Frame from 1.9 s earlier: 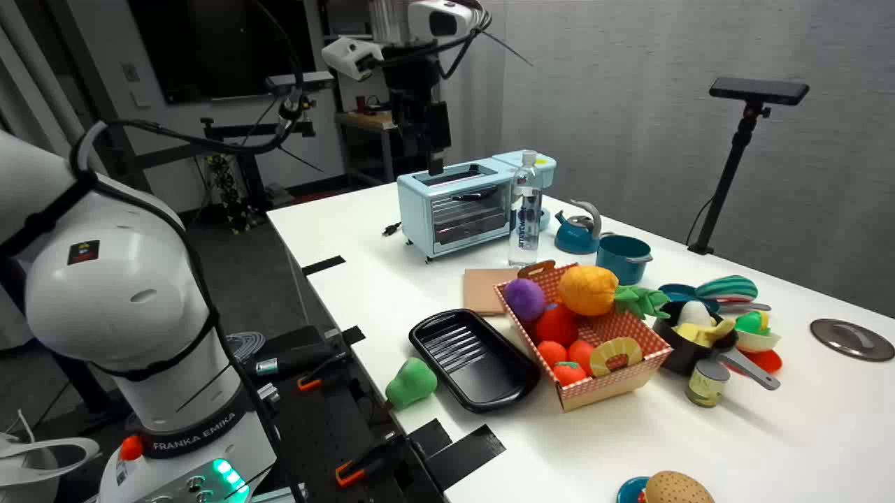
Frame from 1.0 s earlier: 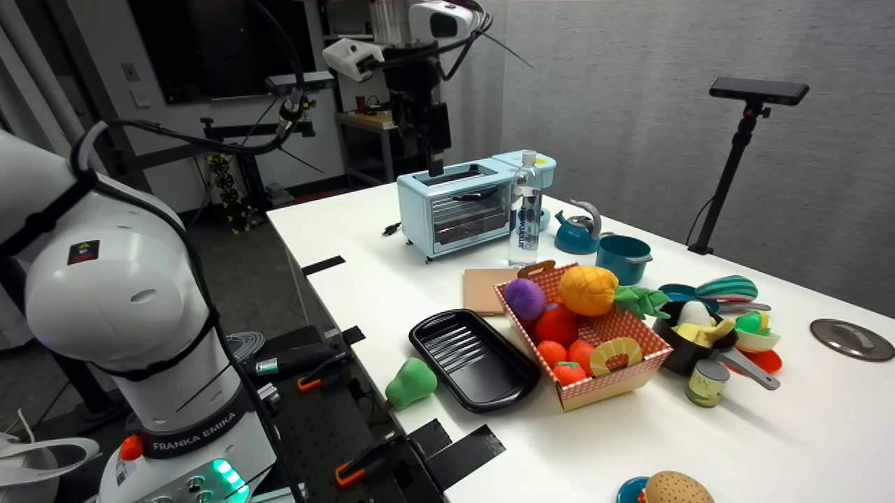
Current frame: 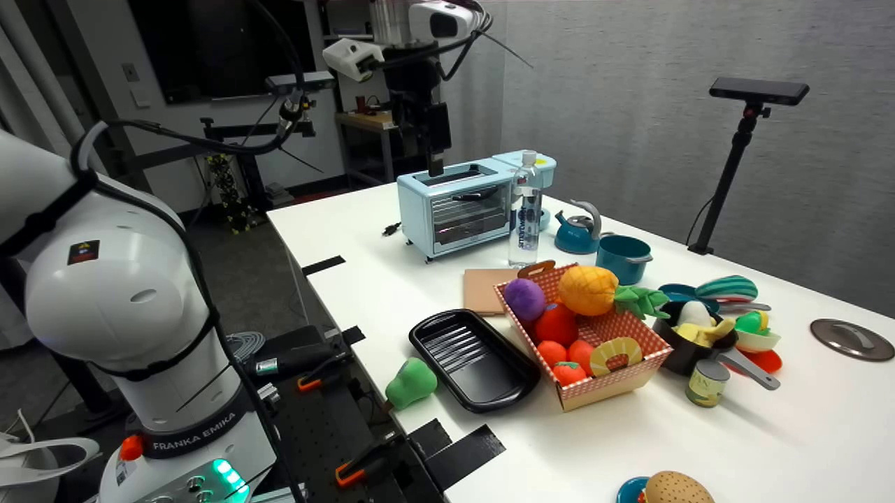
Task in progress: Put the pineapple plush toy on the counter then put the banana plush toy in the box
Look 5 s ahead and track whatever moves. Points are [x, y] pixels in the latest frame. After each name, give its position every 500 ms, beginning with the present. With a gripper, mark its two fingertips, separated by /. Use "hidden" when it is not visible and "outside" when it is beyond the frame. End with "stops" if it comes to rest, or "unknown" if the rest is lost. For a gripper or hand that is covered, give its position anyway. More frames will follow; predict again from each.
gripper: [437, 174]/[414, 156] [437, 175]/[414, 157] [436, 185]/[414, 167] [467, 194]/[445, 173] [507, 208]/[486, 183] [536, 225]/[515, 197] [561, 236]/[539, 209] [578, 248]/[555, 221] [587, 262]/[563, 235] [585, 276]/[563, 248] [600, 287]/[577, 258]

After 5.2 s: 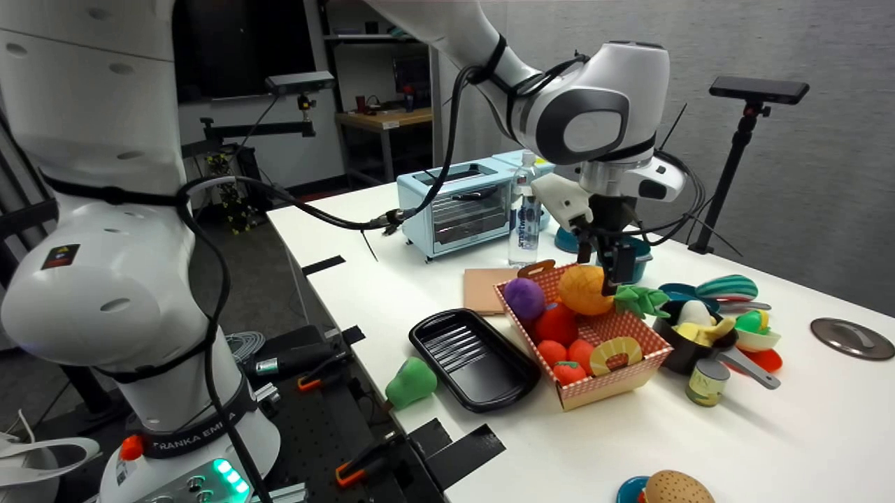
pineapple plush toy: [606, 293] [604, 296] [603, 295] [604, 263] [607, 227] [615, 217] [627, 219] [634, 218] [629, 216] [626, 223] [630, 250]
gripper: [607, 294]/[584, 265] [609, 311]/[586, 283] [603, 305]/[592, 291] [605, 265]/[598, 259] [607, 226]/[600, 220] [617, 219]/[610, 214] [627, 222]/[620, 218] [636, 221]/[629, 216] [627, 217]/[619, 213] [629, 218]/[614, 211] [636, 220]/[606, 205]

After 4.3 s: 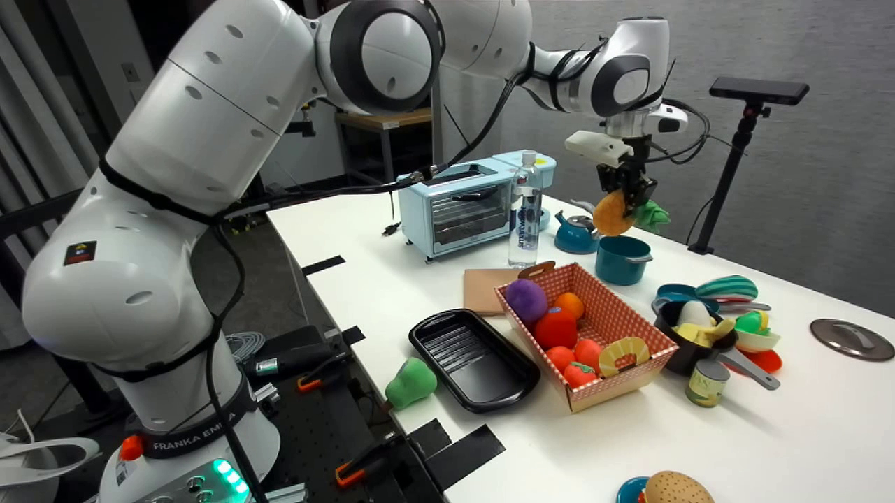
pineapple plush toy: [625, 214] [628, 241] [632, 268] [635, 293] stops
gripper: [626, 217]/[617, 213] [634, 220]/[608, 207] [637, 221]/[607, 206] [653, 221]/[622, 205] [675, 221]/[644, 202] [690, 228]/[659, 206] [701, 245]/[671, 218] [697, 266]/[669, 237] [695, 283]/[669, 250] [700, 295]/[674, 261] [691, 302]/[667, 268]

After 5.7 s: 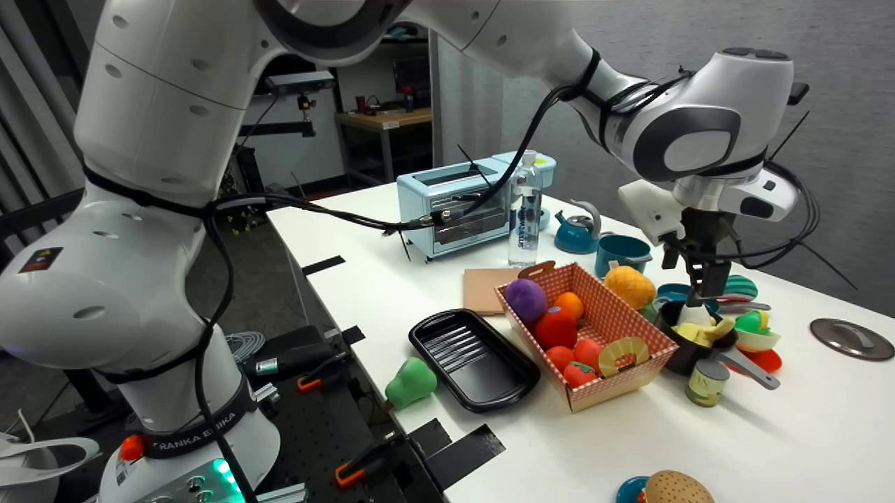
banana plush toy: [701, 326] [701, 326] [701, 326] [701, 326] [701, 326] [702, 326] [703, 326] [696, 320] [683, 310] [657, 298] [656, 291]
black pot with grey handle: [698, 342] [698, 342] [698, 342] [698, 342] [699, 343] [701, 343] [704, 344] [699, 337] [689, 326] [660, 306] [650, 306]
gripper: [693, 306]/[669, 271] [703, 308]/[678, 274] [715, 313]/[690, 279] [720, 323]/[696, 288] [716, 332]/[693, 298] [710, 322]/[698, 305] [710, 309]/[708, 306] [708, 306]/[706, 303] [688, 289]/[686, 287] [665, 277]/[663, 274] [661, 261]/[659, 259]

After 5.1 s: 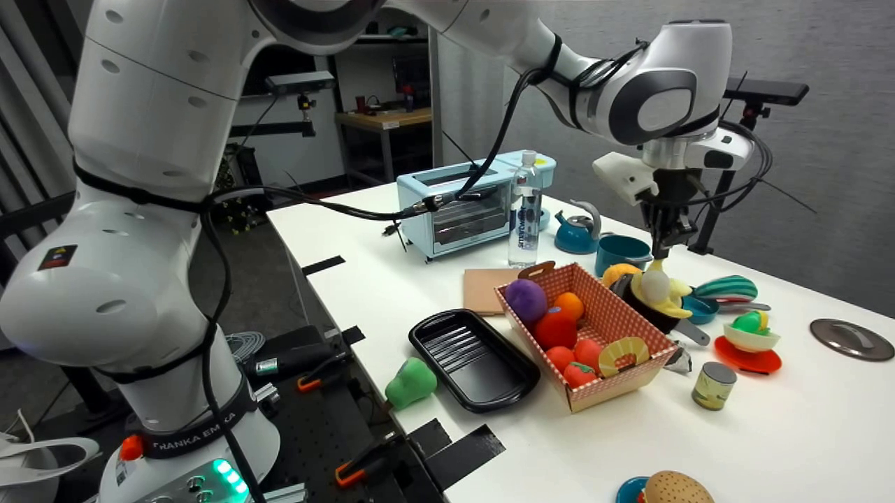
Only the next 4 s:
banana plush toy: [657, 291] [643, 270] [615, 257] [575, 223] [565, 227] [564, 239] [562, 251] [592, 312] [596, 316]
gripper: [661, 258]/[659, 256] [649, 237]/[647, 235] [620, 224]/[619, 222] [582, 194]/[581, 192] [546, 170]/[545, 168] [547, 198]/[546, 195] [570, 216]/[569, 214] [576, 220]/[568, 205] [572, 200]/[555, 169]

